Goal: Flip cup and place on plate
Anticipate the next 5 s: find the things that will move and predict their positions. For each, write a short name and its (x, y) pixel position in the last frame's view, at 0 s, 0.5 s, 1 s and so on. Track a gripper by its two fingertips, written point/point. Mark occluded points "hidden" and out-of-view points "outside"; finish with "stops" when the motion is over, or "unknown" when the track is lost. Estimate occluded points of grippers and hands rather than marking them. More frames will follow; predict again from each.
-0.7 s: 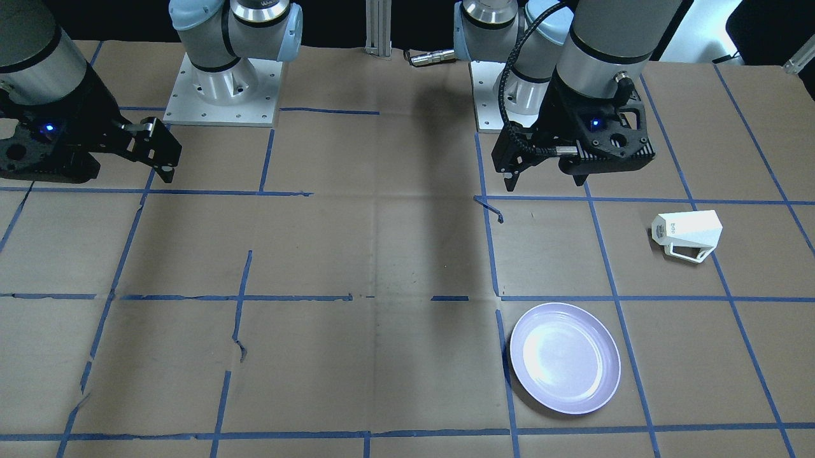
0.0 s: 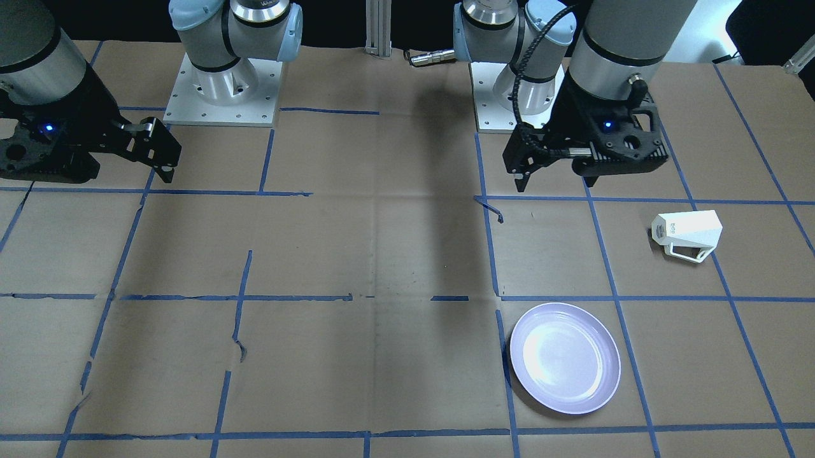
white faceted cup with handle: (688, 233) (688, 233) (688, 233) (688, 233) (688, 233) (688, 233) (688, 233) (688, 233) (688, 233) (694, 225) (718, 195)
robot's left gripper: (583, 183)/(521, 188) (678, 181)/(616, 183) (804, 165)/(746, 160) outside/(808, 140) outside/(787, 167) (763, 211)/(755, 194) (726, 226)/(728, 204) (705, 230)/(712, 208) (699, 232)/(705, 216) (701, 224)/(702, 222) (730, 194)/(732, 192)

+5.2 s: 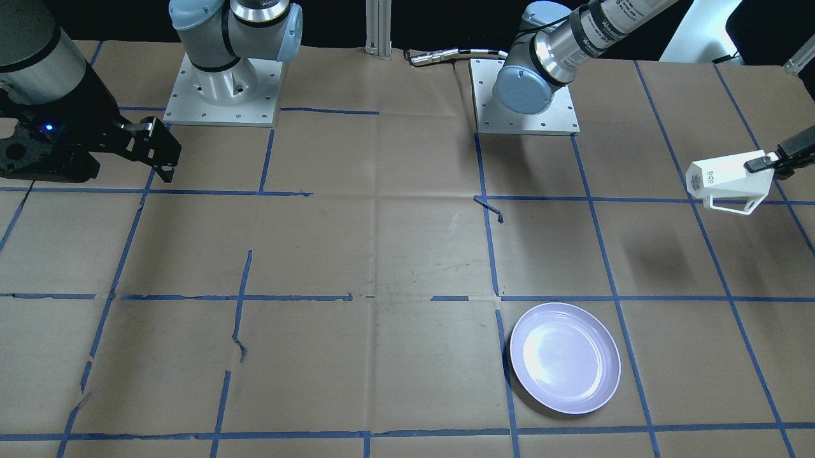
white faceted cup with handle: (730, 181) (720, 190) (703, 209) (665, 256) (628, 303) (602, 345) (591, 347) (579, 348) stops
robot's left gripper: (745, 171)/(747, 168) (742, 159)/(743, 157) (707, 209)/(706, 208) (631, 254)/(627, 254) (605, 290)/(600, 290) (581, 333)/(577, 333) (565, 352)/(561, 352) (559, 349)/(552, 348) (589, 338)/(551, 333) (624, 266)/(564, 263) (578, 196)/(517, 195)

